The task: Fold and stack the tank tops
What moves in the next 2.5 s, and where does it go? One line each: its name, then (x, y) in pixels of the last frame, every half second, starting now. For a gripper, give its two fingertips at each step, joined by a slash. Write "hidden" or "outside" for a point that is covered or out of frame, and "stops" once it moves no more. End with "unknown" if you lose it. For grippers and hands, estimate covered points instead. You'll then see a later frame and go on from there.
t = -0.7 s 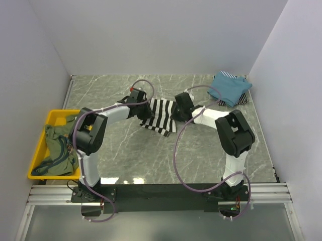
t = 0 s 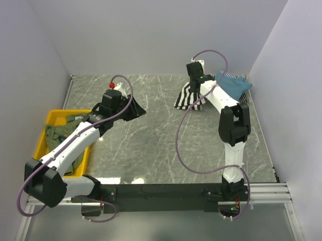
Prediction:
black-and-white wide-striped tank top: (190, 97) (200, 90) (214, 91) (222, 91) stops
robot's left gripper: (141, 114)/(146, 112) (140, 116)/(145, 115) (141, 119)/(146, 118) (142, 120)/(147, 119) (142, 121)/(147, 120) (140, 120)/(145, 118)
robot's right gripper: (199, 90)/(199, 90) (204, 80)/(204, 80) (221, 77)/(221, 77) (236, 95)/(236, 95) (239, 91)/(246, 96) (211, 109)/(224, 115)

